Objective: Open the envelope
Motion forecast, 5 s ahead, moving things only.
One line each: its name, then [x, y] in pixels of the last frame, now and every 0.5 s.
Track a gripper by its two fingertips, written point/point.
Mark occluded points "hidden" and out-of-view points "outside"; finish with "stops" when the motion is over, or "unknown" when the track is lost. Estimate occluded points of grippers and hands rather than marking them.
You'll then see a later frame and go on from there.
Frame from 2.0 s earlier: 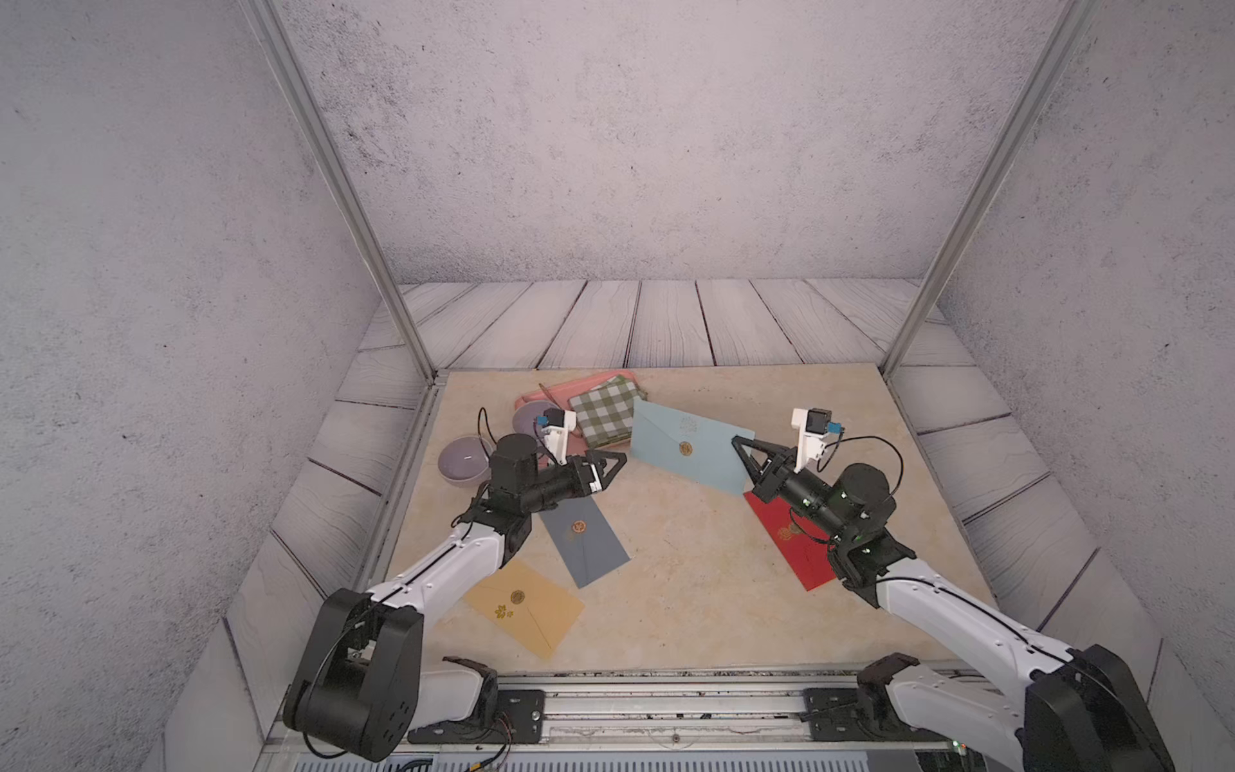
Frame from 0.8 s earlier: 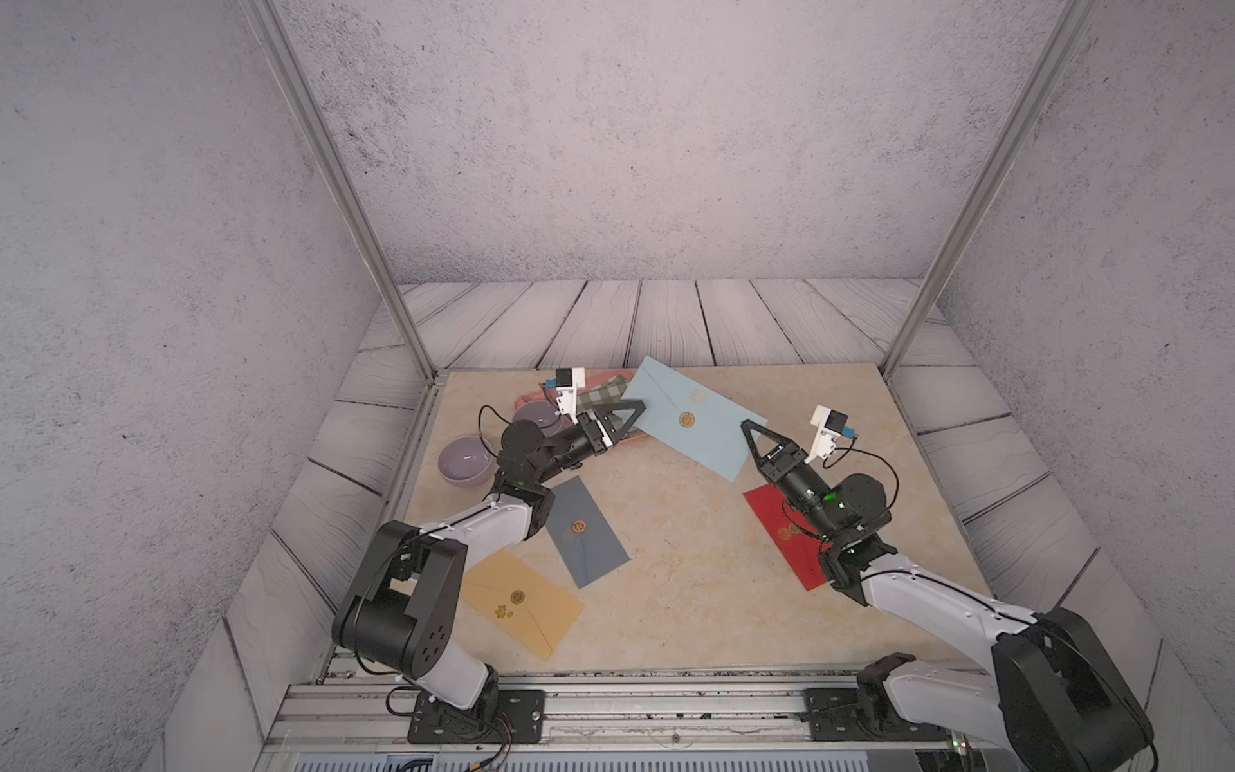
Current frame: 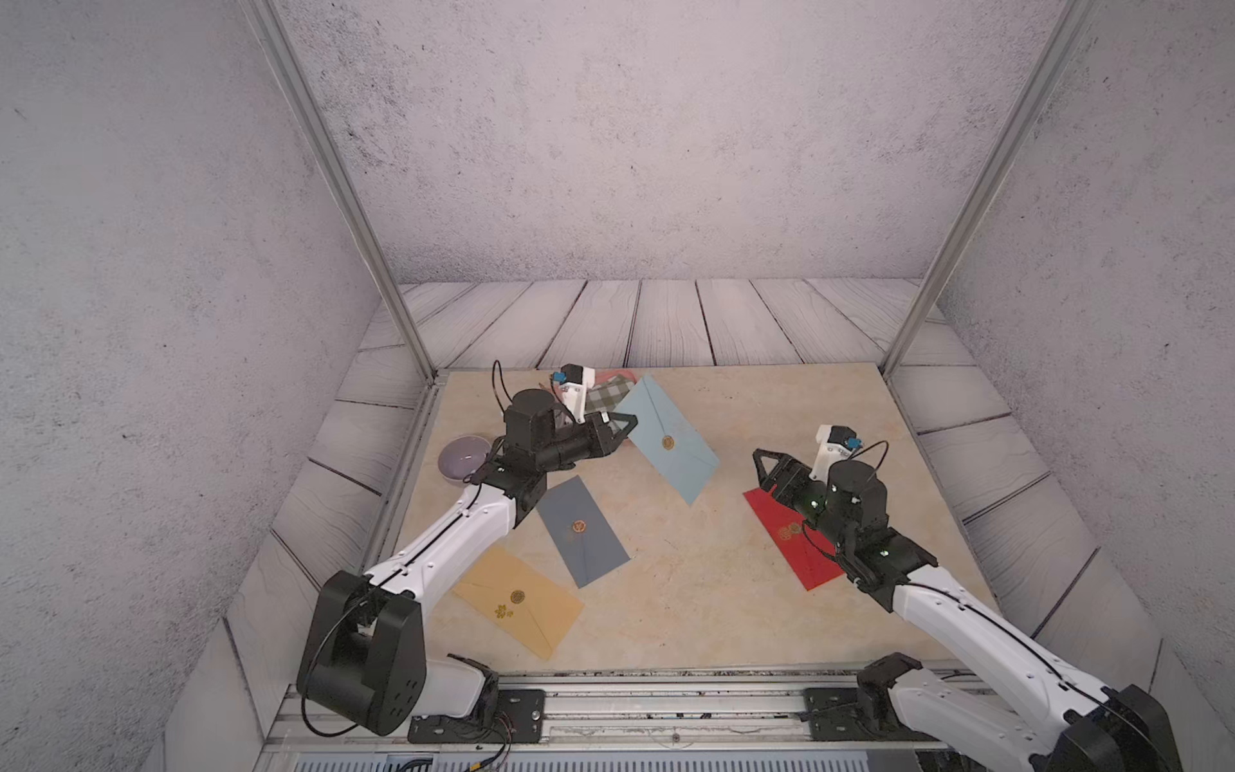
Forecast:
light blue envelope: [668, 438] [662, 508] [679, 513] stops
robot's left gripper: [636, 420]/[636, 420] [651, 477]/[651, 477] [675, 483]/[675, 483] stops
robot's right gripper: [756, 453]/[780, 466] [727, 480]/[761, 491] [707, 480]/[738, 488] [692, 481]/[723, 486] [688, 480]/[719, 489] [693, 477]/[725, 486] [694, 477]/[725, 486] [688, 482]/[716, 490] [689, 486]/[715, 493] stops

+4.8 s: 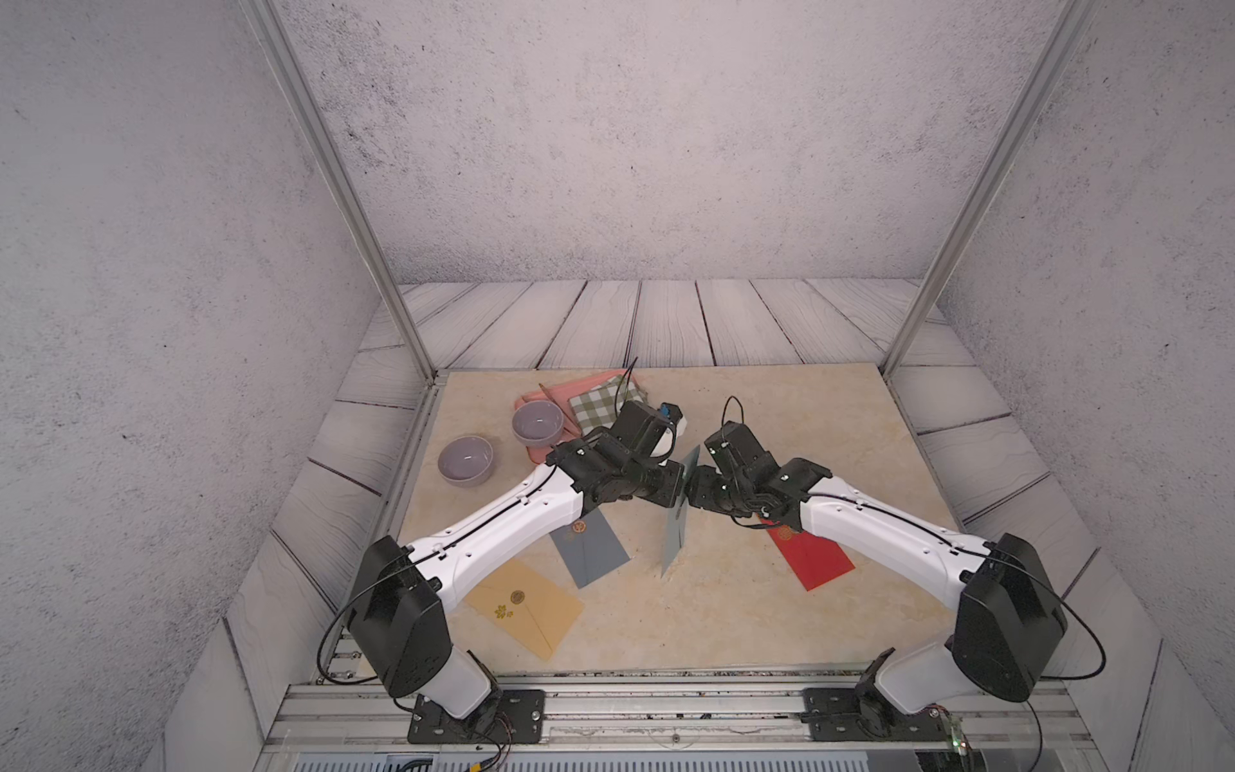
light blue envelope: [679, 510] [679, 510] [679, 510] [679, 509] [680, 508] [687, 507] [697, 506] [683, 485] [682, 473] [690, 475] [693, 479]
robot's left gripper: [680, 482]/[680, 482] [680, 483]/[680, 483] [680, 483]/[680, 483] [678, 483]/[678, 483] [677, 482]/[677, 482] [677, 479]/[677, 479] [678, 481]/[678, 481] [643, 461]/[643, 461] [647, 441]/[647, 441] [649, 445]/[649, 445] [650, 451]/[650, 451]
robot's right gripper: [687, 489]/[709, 495] [685, 491]/[705, 496] [683, 492]/[703, 496] [685, 491]/[705, 496] [687, 491]/[706, 495] [697, 491]/[717, 495] [709, 493]/[734, 497] [714, 501]/[747, 497] [711, 495]/[740, 486] [719, 483]/[734, 479] [725, 482]/[727, 482]

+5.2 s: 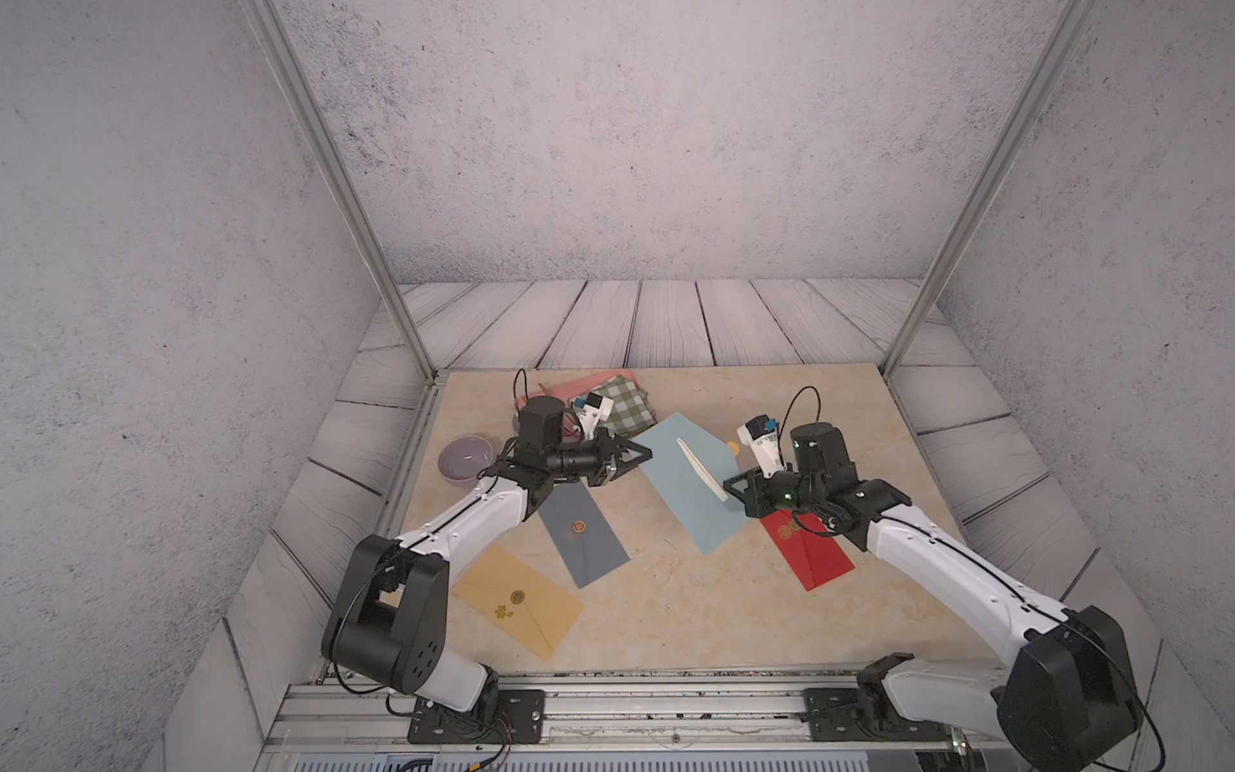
robot's left gripper: [650, 454]/[651, 453] [631, 469]/[641, 461] [614, 472]/[626, 465] [614, 478]/[625, 471] [617, 479]/[628, 472] [631, 490]/[643, 484] [704, 511]/[718, 510] [714, 518]/[727, 518] [707, 519]/[719, 519] [701, 513]/[712, 513] [693, 507]/[703, 506]
robot's right gripper: [726, 485]/[726, 484] [728, 487]/[728, 486] [715, 487]/[717, 487] [723, 491]/[740, 494] [769, 501]/[789, 508] [780, 515]/[799, 524] [780, 517]/[798, 526] [777, 517]/[796, 527] [777, 514]/[797, 523] [775, 512]/[794, 520] [768, 519]/[783, 525]

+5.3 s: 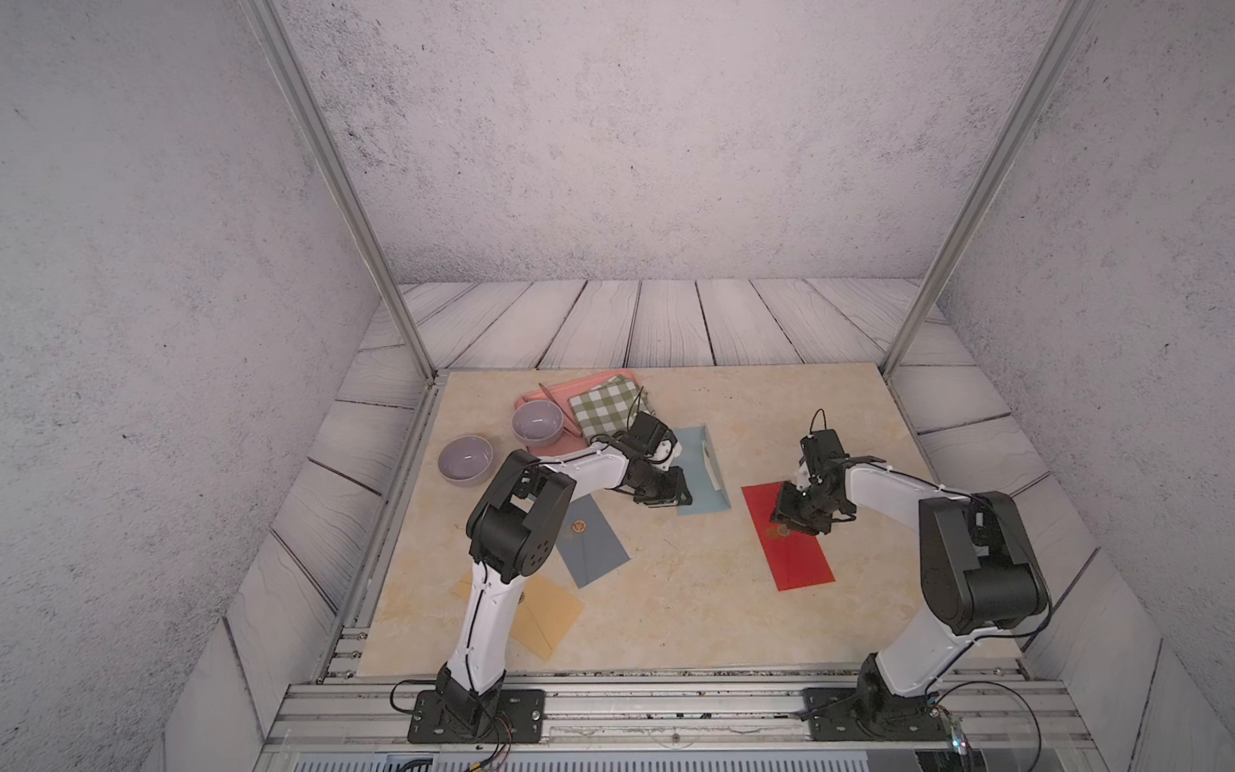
red envelope: [787, 537] [787, 537] [764, 550] [756, 555] [754, 557] [741, 570] [725, 567] [710, 560] [708, 558] [691, 567] [677, 576]
robot's left gripper: [680, 503]/[691, 502] [664, 496]/[679, 495] [663, 502]/[678, 500] [675, 511]/[690, 511] [649, 496]/[665, 495] [628, 486]/[645, 485] [618, 488]/[634, 487] [609, 492]/[626, 492] [630, 522]/[646, 522] [648, 550]/[664, 550] [635, 561]/[652, 559]
robot's right gripper: [773, 520]/[788, 527] [769, 521]/[785, 528] [748, 534]/[763, 542] [739, 528]/[755, 535] [738, 544]/[754, 552] [725, 559]/[743, 568] [747, 599]/[772, 609] [690, 594]/[714, 599] [728, 514]/[759, 520] [727, 531]/[754, 540] [713, 579]/[739, 583]

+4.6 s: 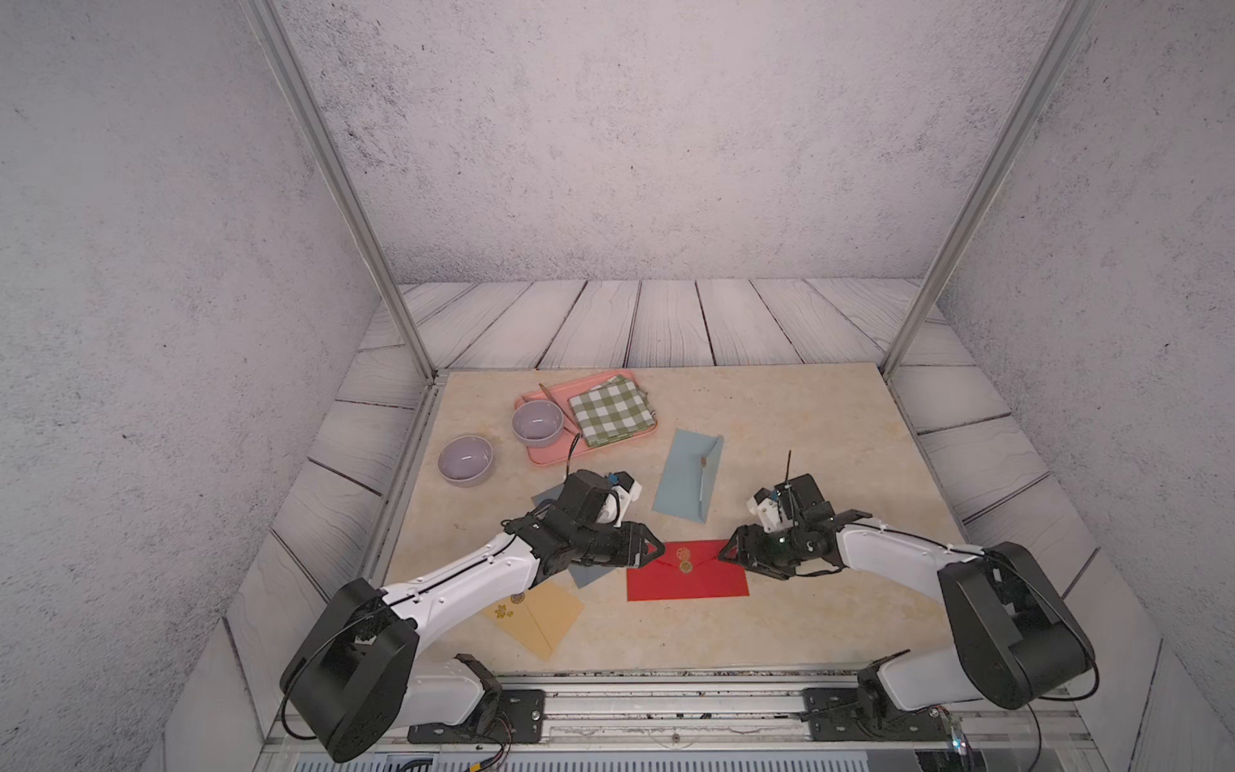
robot's left gripper: [648, 550]/[664, 550] [630, 571]/[647, 568] [624, 608]/[642, 600] [661, 572]/[678, 565] stops
robot's right gripper: [720, 558]/[745, 568] [697, 550]/[722, 552] [689, 555]/[712, 554] [705, 586]/[727, 590] [709, 572]/[728, 581] [705, 542]/[724, 551] [698, 536]/[714, 544] [701, 541]/[716, 551] stops

